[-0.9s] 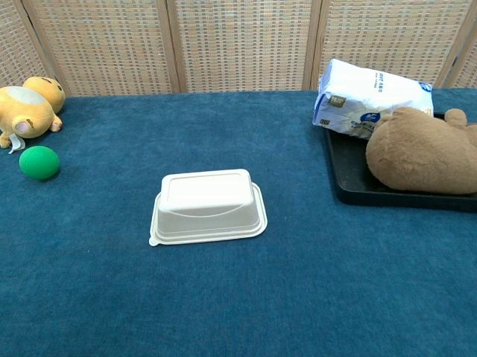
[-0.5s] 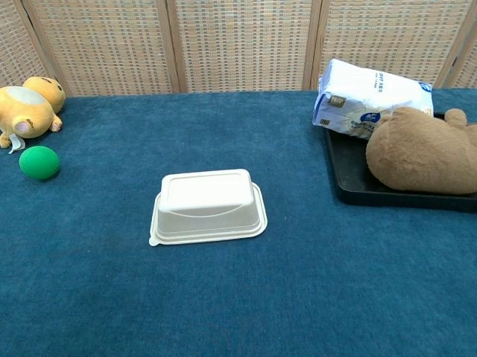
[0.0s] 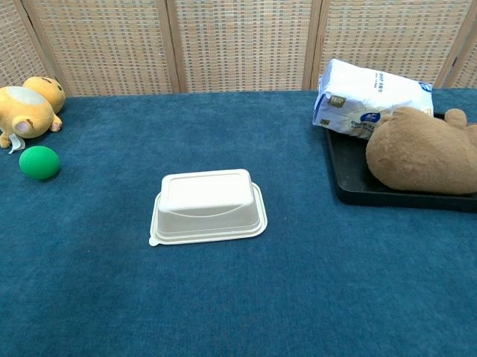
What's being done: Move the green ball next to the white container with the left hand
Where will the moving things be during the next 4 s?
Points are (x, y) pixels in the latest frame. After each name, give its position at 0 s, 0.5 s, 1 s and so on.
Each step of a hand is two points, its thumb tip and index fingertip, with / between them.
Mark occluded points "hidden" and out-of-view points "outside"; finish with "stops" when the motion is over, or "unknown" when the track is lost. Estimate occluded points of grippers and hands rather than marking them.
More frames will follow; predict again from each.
green ball: (39, 163) (39, 163) (39, 163) (47, 150) (92, 166) (123, 192) (128, 202) (136, 201) (136, 201)
left robot hand: outside (17, 182)/(43, 126) (37, 179)/(54, 150) (44, 167)/(62, 136) (85, 186)/(110, 151) (114, 213)/(142, 179) (119, 222)/(148, 188) (114, 220)/(156, 165) (16, 152)/(41, 60)

